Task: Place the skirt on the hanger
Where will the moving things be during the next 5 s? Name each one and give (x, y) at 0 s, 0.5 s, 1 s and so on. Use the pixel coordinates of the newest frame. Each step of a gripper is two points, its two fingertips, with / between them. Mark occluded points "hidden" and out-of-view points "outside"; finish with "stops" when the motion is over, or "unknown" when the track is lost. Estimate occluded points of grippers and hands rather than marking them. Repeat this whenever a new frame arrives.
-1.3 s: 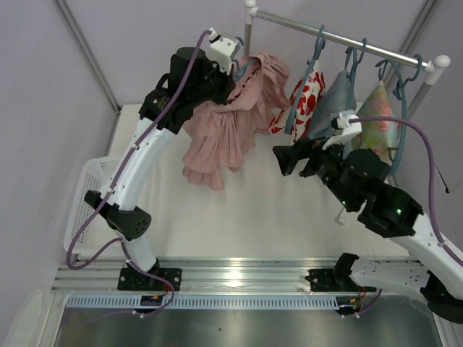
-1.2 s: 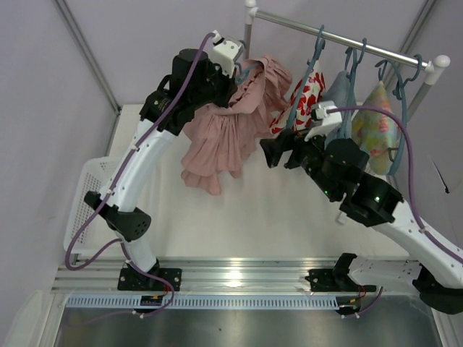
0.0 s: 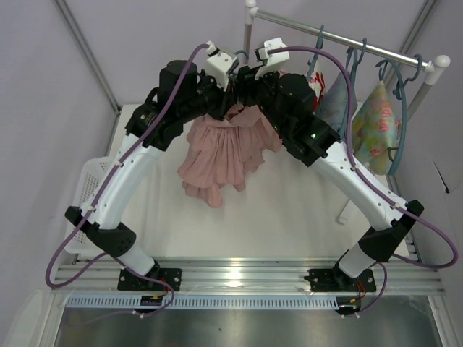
pink ruffled skirt: (228, 145) (224, 144) (226, 141) (225, 143) (228, 140) (236, 128) (249, 106) (260, 91) (264, 93) (257, 94) (261, 97)
blue plastic hanger: (240, 90) (238, 88) (242, 86) (239, 87) (238, 83) (243, 72) (255, 54) (267, 43) (275, 46) stops
robot's left gripper: (236, 98)/(237, 99) (231, 96)/(237, 100) (200, 72)/(225, 89) (216, 96)/(228, 108) (222, 99)/(224, 101) (225, 88)/(226, 89) (239, 63)/(241, 64) (254, 60)/(256, 62) (266, 61)/(268, 62) (244, 39)/(271, 54) (164, 61)/(199, 77)
robot's right gripper: (230, 77)/(246, 72) (236, 76)/(237, 76) (241, 71)/(241, 71) (238, 72)/(238, 72) (238, 72)/(238, 72) (231, 69)/(252, 65) (277, 60)/(303, 64) (303, 68)/(329, 74) (301, 76)/(328, 83) (300, 81)/(330, 85) (314, 112)/(344, 113)

